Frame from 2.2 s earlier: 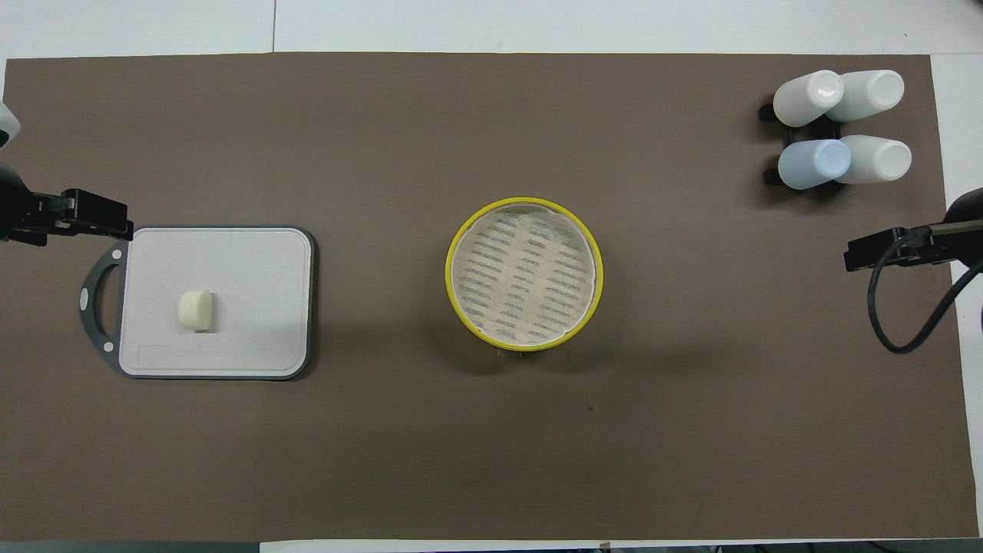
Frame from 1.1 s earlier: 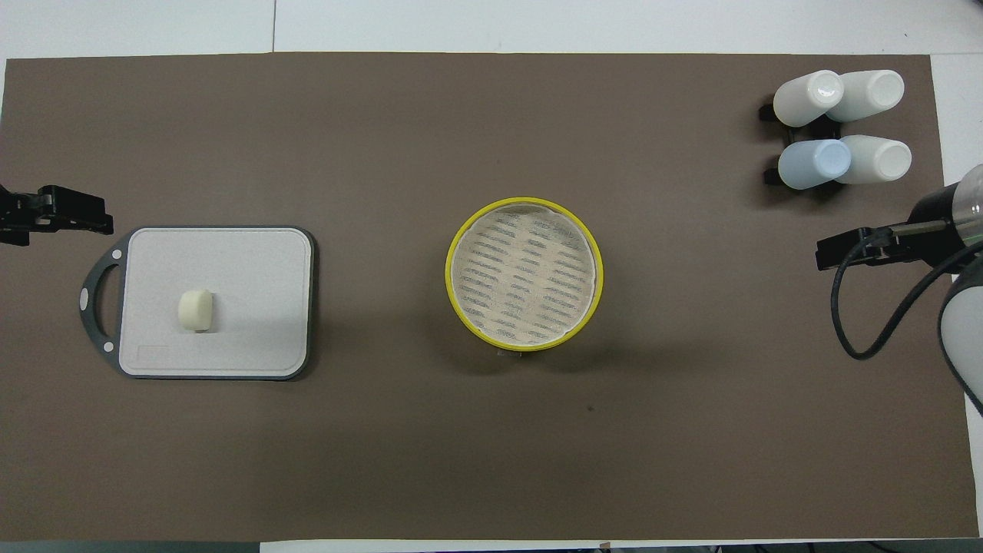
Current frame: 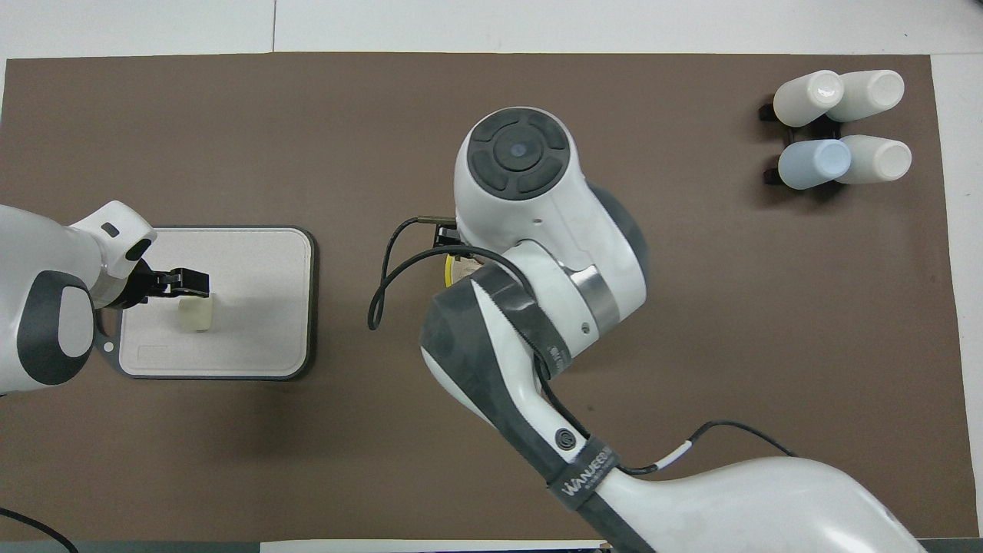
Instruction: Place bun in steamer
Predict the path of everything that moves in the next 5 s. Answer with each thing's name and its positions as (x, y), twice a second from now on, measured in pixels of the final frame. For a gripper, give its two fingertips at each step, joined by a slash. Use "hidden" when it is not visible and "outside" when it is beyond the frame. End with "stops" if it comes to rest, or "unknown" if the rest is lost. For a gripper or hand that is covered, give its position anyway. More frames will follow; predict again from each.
small white bun: (195, 310) (195, 310) (195, 310) (185, 299) (193, 276) (287, 256) hidden hidden hidden hidden (527, 290)
yellow-rimmed woven steamer lid: (524, 273) (524, 273) (524, 273) (527, 278) (570, 254) (738, 194) (827, 181) (873, 185) (880, 188) (880, 189) (857, 191)
robot's left gripper: (201, 289)/(144, 295) (215, 306)/(161, 311) (207, 310)/(179, 312) (193, 298)/(176, 300) (193, 270)/(176, 273) (286, 245)/(269, 251) (435, 242)/(419, 250) (505, 270)/(489, 276) (533, 286)/(516, 291) (538, 286)/(512, 296) (509, 236)/(455, 263)
robot's right gripper: (523, 262)/(459, 254) (485, 282)/(424, 278) (481, 271)/(421, 264) (470, 274)/(444, 271) (479, 253)/(472, 253) (670, 177)/(663, 178) (807, 172)/(800, 173) (812, 185)/(805, 185) stops

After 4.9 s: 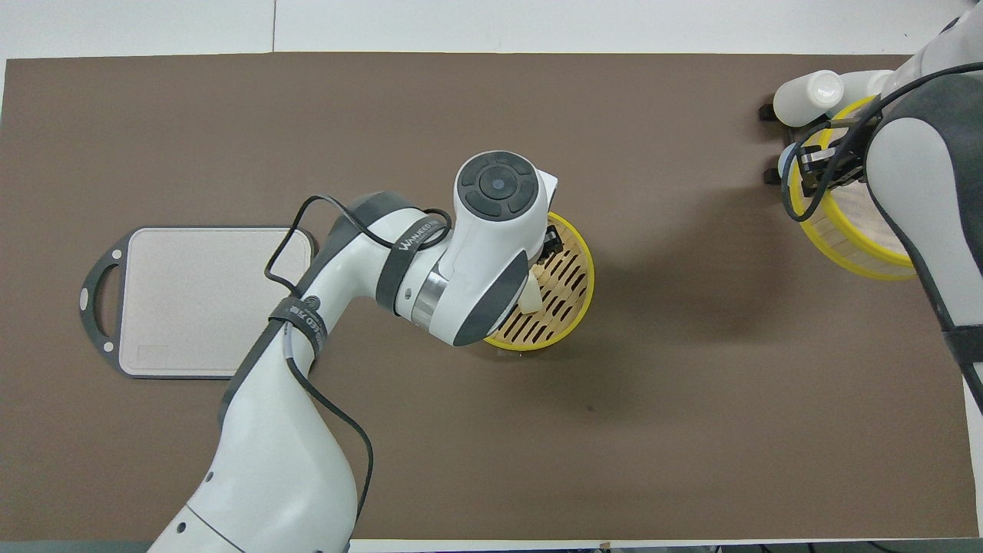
yellow-rimmed woven steamer lid: (880, 189) (796, 196) hidden (568, 278) (535, 284) (528, 281) (528, 279) stops
robot's left gripper: (536, 258)/(483, 281) (381, 214)/(317, 245) (190, 233)/(119, 253) (171, 248)/(97, 262) (162, 249)/(89, 262) (162, 249)/(89, 262) (162, 247)/(89, 260) (163, 245)/(89, 258) stops
robot's right gripper: (812, 188)/(805, 189) (780, 183)/(773, 183) (586, 218)/(579, 217) (499, 254)/(493, 252) (464, 260)/(458, 259) (459, 257)/(453, 256) (460, 256)/(454, 254) (457, 253)/(452, 251) (455, 251)/(450, 250) (455, 252)/(449, 250) (476, 253)/(440, 242)

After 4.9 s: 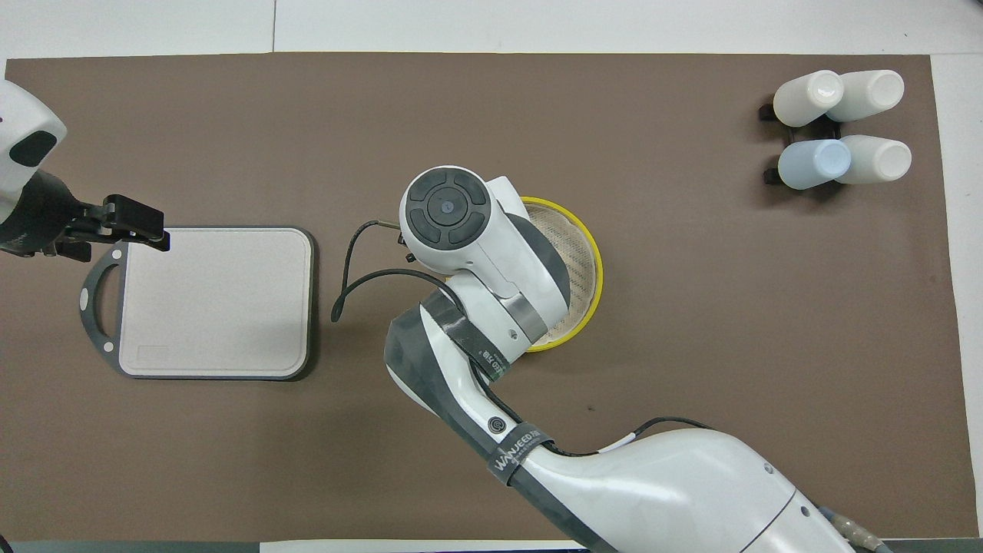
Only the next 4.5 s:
robot's left gripper: (161, 241)/(86, 251) (162, 241)/(87, 251) (135, 260)/(55, 271) (113, 261)/(31, 273) (110, 261)/(28, 274) (116, 258)/(35, 270) (116, 257)/(35, 269) (125, 257)/(44, 267) (109, 255)/(27, 268) (104, 248)/(22, 261)
robot's right gripper: (466, 257)/(441, 250) (581, 213)/(514, 204) (821, 189)/(743, 203) (908, 230)/(829, 237) (917, 234)/(838, 240) (933, 227)/(852, 231) stops

